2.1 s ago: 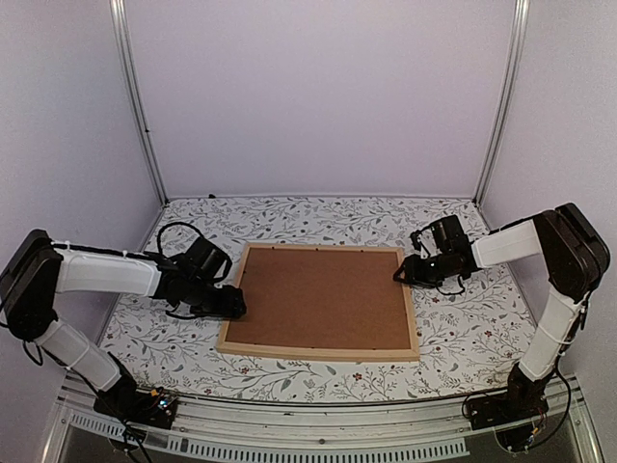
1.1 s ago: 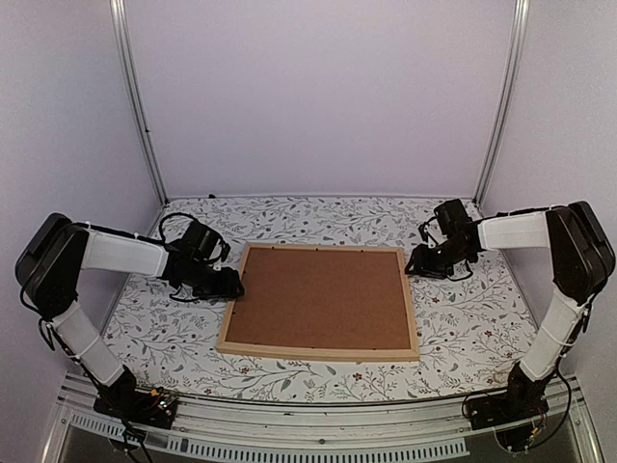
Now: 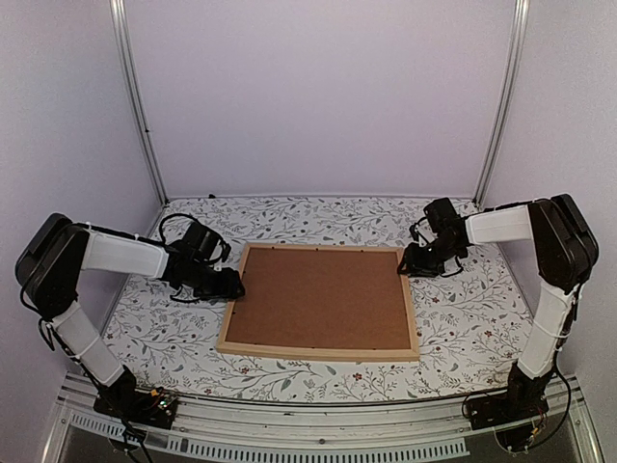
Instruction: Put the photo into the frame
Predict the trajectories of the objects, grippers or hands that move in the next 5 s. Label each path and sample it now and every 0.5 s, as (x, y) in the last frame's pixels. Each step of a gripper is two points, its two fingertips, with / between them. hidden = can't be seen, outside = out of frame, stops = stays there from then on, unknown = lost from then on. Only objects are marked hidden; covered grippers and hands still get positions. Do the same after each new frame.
wooden picture frame: (321, 299) (334, 305) (344, 310) stops
robot's left gripper: (227, 294)/(244, 293) (237, 300)/(252, 299) (248, 318)/(265, 317) (237, 312)/(267, 313) (239, 314)/(270, 315) (243, 313)/(273, 314) (249, 311)/(278, 311) stops
robot's right gripper: (400, 272)/(412, 274) (410, 259)/(422, 262) (424, 259)/(438, 260) (421, 270)/(434, 269) (418, 270)/(432, 269) (416, 271)/(430, 269) (410, 272)/(424, 268) (409, 272)/(422, 266) (408, 273)/(419, 265) (398, 276)/(411, 265) (410, 301)/(428, 294)

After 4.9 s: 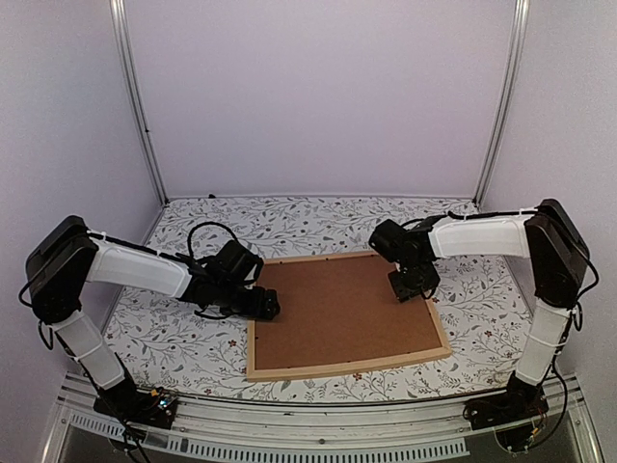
robot's left gripper: (250, 310)/(280, 312) (249, 310)/(280, 312) (249, 310)/(280, 312) (249, 310)/(280, 312) (251, 309)/(281, 312) (251, 309)/(281, 312) (251, 309)/(281, 312) (251, 309)/(281, 312) (250, 309)/(281, 312) (237, 307)/(269, 311) (231, 295)/(262, 296)
robot's right gripper: (405, 293)/(422, 286) (427, 313)/(445, 307) (431, 311)/(450, 307) (432, 312)/(451, 308) (440, 304)/(458, 302) (438, 312)/(456, 309) (432, 312)/(450, 308) (429, 314)/(447, 308) (428, 315)/(447, 307) (430, 284)/(455, 284) (415, 292)/(436, 294)

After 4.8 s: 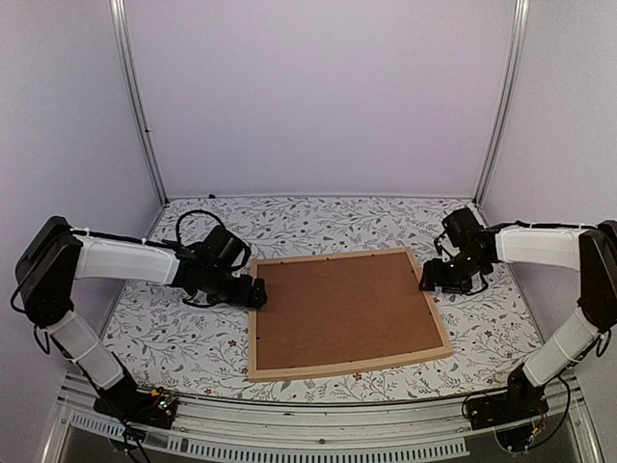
wooden picture frame: (342, 309) (335, 304) (325, 296) (319, 292) (320, 305) (335, 316) (348, 317) stops
robot's left gripper: (234, 297)/(265, 299) (233, 280)/(264, 280) (248, 255)/(276, 261) (264, 247)/(282, 253) (256, 269)/(264, 269) (274, 306)/(285, 304) (279, 331)/(295, 330) (256, 299)/(290, 299) (249, 287)/(282, 288) stops
robot's right gripper: (420, 288)/(442, 290) (412, 285)/(424, 285) (386, 256)/(393, 254) (387, 255)/(405, 252) (412, 282)/(438, 286) (412, 300)/(435, 308) (390, 267)/(412, 272) (395, 254)/(418, 256) (409, 256)/(427, 255) (404, 265)/(421, 263) (399, 265)/(416, 262)

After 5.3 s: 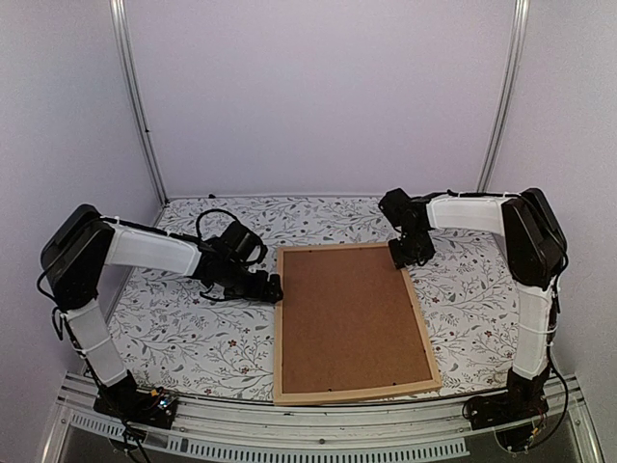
robot's left gripper: (251, 295)/(282, 297) (264, 295)/(293, 296) (257, 293)/(287, 294) (247, 273)/(276, 273) (254, 269)/(272, 268) (256, 276)/(274, 275) (259, 276)/(277, 275) (251, 278)/(272, 277) (253, 278)/(274, 276) (258, 277)/(279, 277) (269, 281)/(291, 282)
robot's right gripper: (398, 266)/(415, 261) (390, 265)/(407, 259) (389, 269)/(412, 262) (408, 245)/(433, 245) (402, 252)/(426, 253) (400, 263)/(423, 264) (396, 277)/(417, 278) (393, 280)/(407, 281) stops

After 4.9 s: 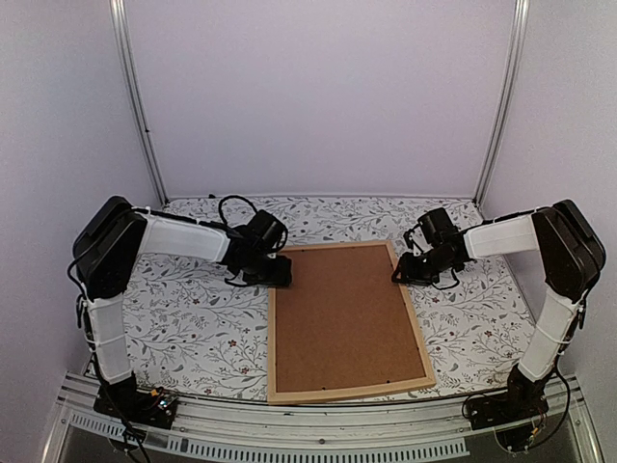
robot's left gripper: (270, 280)/(291, 281) (260, 276)/(282, 275) (248, 308)/(272, 308) (246, 319)/(271, 320) (251, 318)/(275, 319) (246, 315)/(271, 316) (248, 313)/(273, 315) (250, 314)/(275, 315) stops

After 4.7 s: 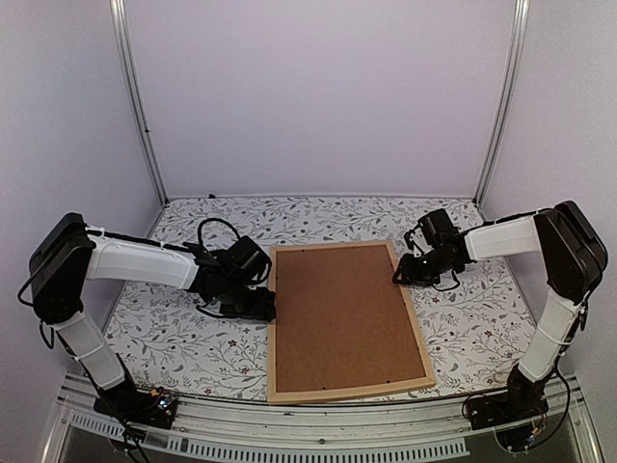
robot's left gripper: (250, 315)/(276, 317) (258, 316)/(284, 318) (265, 316)/(292, 319) (254, 298)/(288, 301) (250, 292)/(285, 295) (253, 296)/(287, 298) (259, 303)/(291, 304) (268, 306)/(299, 307) stops
robot's right gripper: (394, 281)/(404, 282) (395, 281)/(405, 282) (395, 281)/(406, 282) (404, 279)/(424, 280) (417, 296)/(435, 295) (413, 302)/(430, 300) (409, 303)/(426, 301) (400, 302)/(417, 298) (395, 303)/(413, 297) (411, 320)/(430, 315) (421, 340)/(440, 336)

